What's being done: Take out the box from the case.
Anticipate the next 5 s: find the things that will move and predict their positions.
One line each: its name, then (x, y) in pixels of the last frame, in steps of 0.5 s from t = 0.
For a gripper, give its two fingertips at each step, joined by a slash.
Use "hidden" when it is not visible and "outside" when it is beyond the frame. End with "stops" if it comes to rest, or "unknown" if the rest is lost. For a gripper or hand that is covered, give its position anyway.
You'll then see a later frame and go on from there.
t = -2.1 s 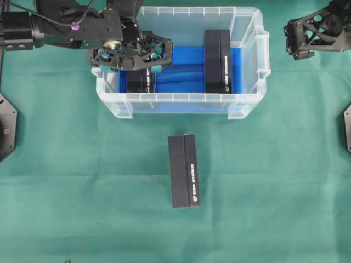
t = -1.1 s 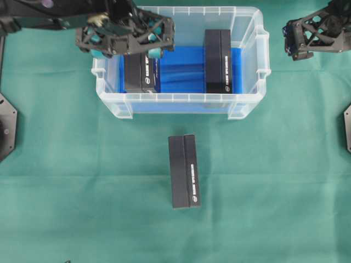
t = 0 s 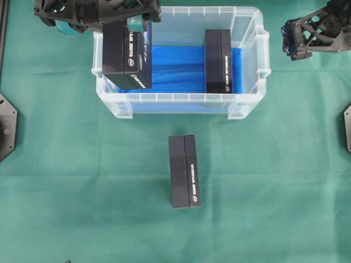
black RealSense box: (127, 51) (127, 51) (127, 51) (127, 56) (129, 75) (122, 135) (115, 158) (119, 161) (127, 167) stops
robot's left gripper: (107, 23)/(139, 23) (107, 23)/(139, 23) (107, 23)/(139, 22) (106, 23)/(139, 22) (110, 47)/(142, 48) (102, 132)/(135, 132) (93, 157)/(126, 156) (103, 158)/(131, 158) (113, 164)/(137, 165) (110, 165)/(134, 166) (101, 166)/(141, 168)

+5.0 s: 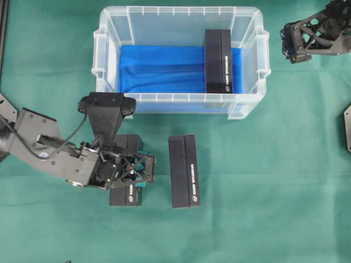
robot's left gripper: (101, 166)/(141, 168) (99, 165)/(139, 168) (94, 160)/(139, 161) (79, 154)/(128, 153) (27, 148)/(74, 150) (5, 133)/(52, 133) outside/(44, 82) outside/(37, 52) outside/(39, 53) outside/(40, 53) outside/(34, 55)
robot's right gripper: (283, 46)/(323, 43) (283, 46)/(323, 43) (283, 46)/(323, 43) (283, 46)/(323, 43) (284, 46)/(324, 44) (286, 47)/(326, 44) (287, 47)/(327, 45) (289, 47)/(330, 46) (275, 45)/(315, 46) (214, 48)/(255, 46) (201, 48)/(242, 46)

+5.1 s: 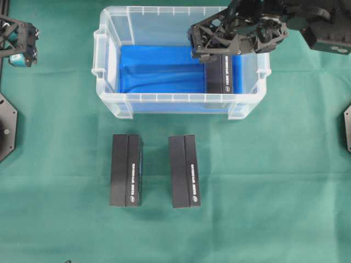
black RealSense box: (218, 62) (218, 62) (218, 62) (218, 62) (218, 62) (218, 62) (220, 62) (221, 60) (227, 57) (233, 53) (237, 47)
robot's right gripper: (201, 47)/(242, 46) (202, 48)/(242, 46) (206, 52)/(246, 50) (199, 59)/(237, 57) (199, 64)/(235, 61) (198, 64)/(234, 62) (203, 61)/(230, 61) (208, 58)/(235, 59) (214, 45)/(244, 47) (220, 30)/(252, 32) (221, 18)/(255, 20)

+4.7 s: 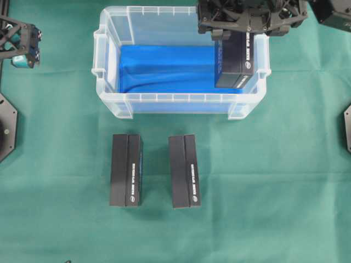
black RealSense box: (235, 52) (238, 44) (239, 43) (239, 42) (237, 50) (237, 78) (240, 112) (240, 131) (241, 150) (240, 165) (239, 168)
robot's right gripper: (220, 26)/(253, 28) (222, 15)/(258, 16) (223, 13)/(258, 15) (223, 13)/(258, 14) (222, 15)/(258, 16) (217, 57)/(253, 56) (228, 124)/(266, 123) (230, 140)/(268, 138) (224, 152)/(257, 152) (230, 159)/(258, 159) (227, 161)/(255, 162)

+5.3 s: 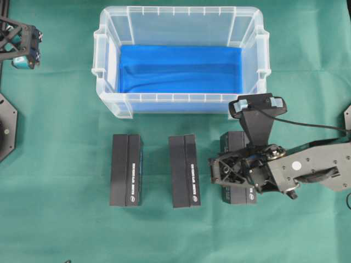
robot's right gripper: (228, 161)/(255, 162) (225, 161)/(262, 161) (224, 159)/(262, 159) (222, 154)/(263, 156) (232, 143)/(278, 146) (247, 145)/(294, 146) (306, 150)/outside (306, 140)/outside (307, 77)/outside (309, 37)/outside (305, 33)/(349, 35)

